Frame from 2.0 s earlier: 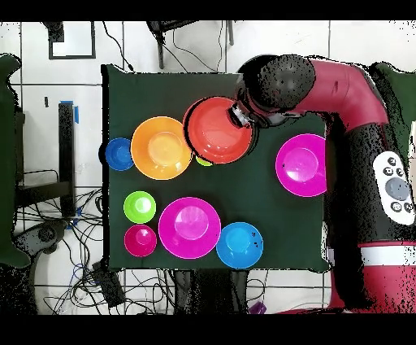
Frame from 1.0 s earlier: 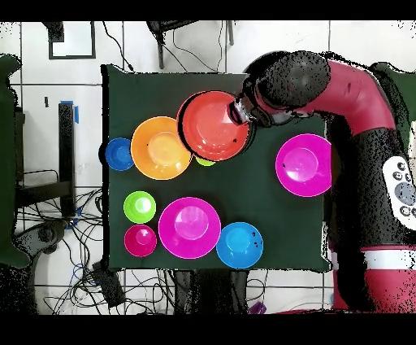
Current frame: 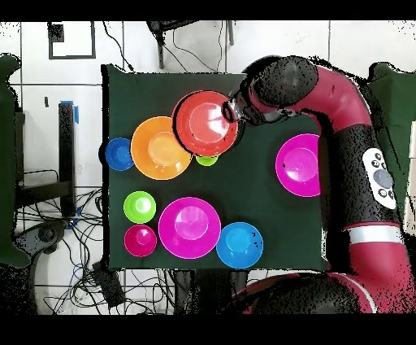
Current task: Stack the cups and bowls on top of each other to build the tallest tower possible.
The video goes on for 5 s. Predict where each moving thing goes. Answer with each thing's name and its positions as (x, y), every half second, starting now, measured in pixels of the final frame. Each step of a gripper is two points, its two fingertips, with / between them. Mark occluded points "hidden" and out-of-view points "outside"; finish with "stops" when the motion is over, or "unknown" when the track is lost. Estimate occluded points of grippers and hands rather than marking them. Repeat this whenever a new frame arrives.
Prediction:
red-orange bowl: (207, 124) (204, 124) (202, 120) (200, 117) (198, 119) (196, 123) (194, 126) (194, 127) (195, 127) (196, 131) (196, 137)
gripper: (229, 114)/(229, 114) (225, 117)/(225, 117) (224, 111)/(224, 111) (222, 109)/(222, 109) (220, 111)/(220, 111) (218, 114)/(218, 114) (216, 119)/(216, 119) (216, 119)/(216, 119) (217, 119)/(217, 119) (217, 122)/(217, 122) (217, 129)/(217, 129)

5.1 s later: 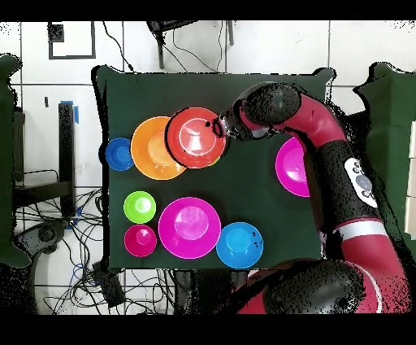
red-orange bowl: (196, 138) (195, 137) (194, 136) (193, 137) (192, 141) (190, 144) (190, 144) (190, 145) (191, 144) stops
gripper: (217, 130)/(217, 130) (216, 130)/(216, 130) (215, 128)/(215, 128) (215, 129)/(215, 129) (212, 133)/(212, 133) (210, 136)/(210, 136) (211, 137)/(211, 137) (211, 137)/(211, 137) (212, 136)/(212, 136) stops

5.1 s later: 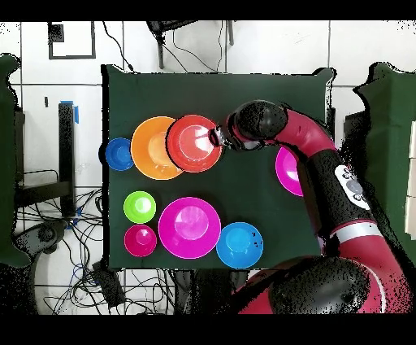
red-orange bowl: (194, 143) (197, 142) (200, 143) (198, 146) (191, 145) (187, 143) (186, 144) (185, 149) (186, 150) (186, 149) (188, 147)
gripper: (216, 137)/(216, 137) (220, 138)/(220, 138) (221, 140)/(221, 140) (216, 141)/(216, 141) (208, 137)/(208, 137) (208, 136)/(208, 136) (206, 139)/(206, 139) (206, 143)/(206, 143) (206, 143)/(206, 143) (208, 143)/(208, 143) (211, 142)/(211, 142)

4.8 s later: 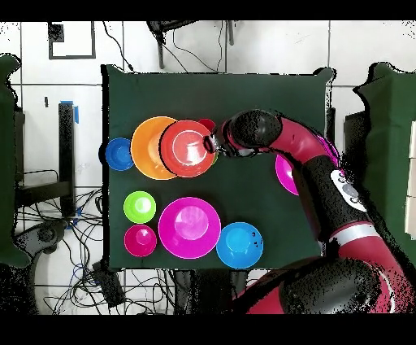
red-orange bowl: (187, 148) (190, 146) (191, 146) (190, 152) (185, 154) (177, 152) (177, 152) (178, 153) (181, 159) stops
gripper: (208, 143)/(208, 143) (212, 142)/(212, 142) (213, 143)/(213, 143) (212, 148)/(212, 148) (201, 155)/(210, 151) (196, 154)/(206, 149) (196, 154)/(206, 150) (196, 154)/(206, 150) (201, 152)/(201, 152) stops

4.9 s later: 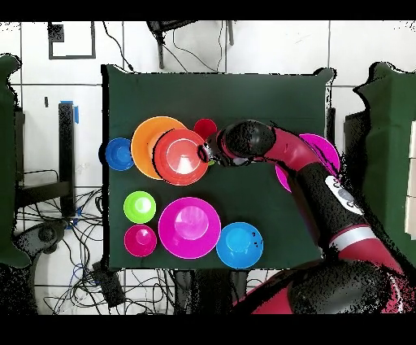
red-orange bowl: (181, 157) (184, 156) (186, 155) (185, 151) (184, 150) (184, 149) (185, 148) (186, 147) (188, 147) (189, 149) (181, 146)
gripper: (201, 152)/(201, 152) (204, 148)/(204, 148) (206, 146)/(206, 146) (206, 141)/(206, 141) (205, 141)/(205, 141) (205, 141)/(205, 141) (205, 140)/(205, 140) (207, 139)/(207, 139) (209, 139)/(209, 139) (210, 141)/(210, 141) (204, 143)/(215, 138)

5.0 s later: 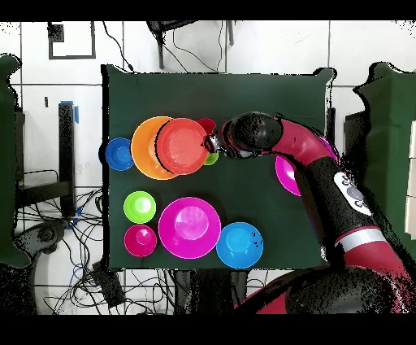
red-orange bowl: (181, 146) (181, 146) (182, 146) (186, 147) (187, 147) (187, 147) (187, 147) (188, 146) (190, 143) (189, 143) (186, 144)
gripper: (204, 143)/(215, 138) (205, 143)/(215, 139) (205, 144)/(215, 139) (210, 141)/(210, 141) (210, 141)/(210, 141) (210, 141)/(210, 141) (210, 141)/(210, 141) (211, 140)/(211, 140) (213, 136)/(213, 136) (212, 136)/(216, 135) (208, 139)/(219, 134)

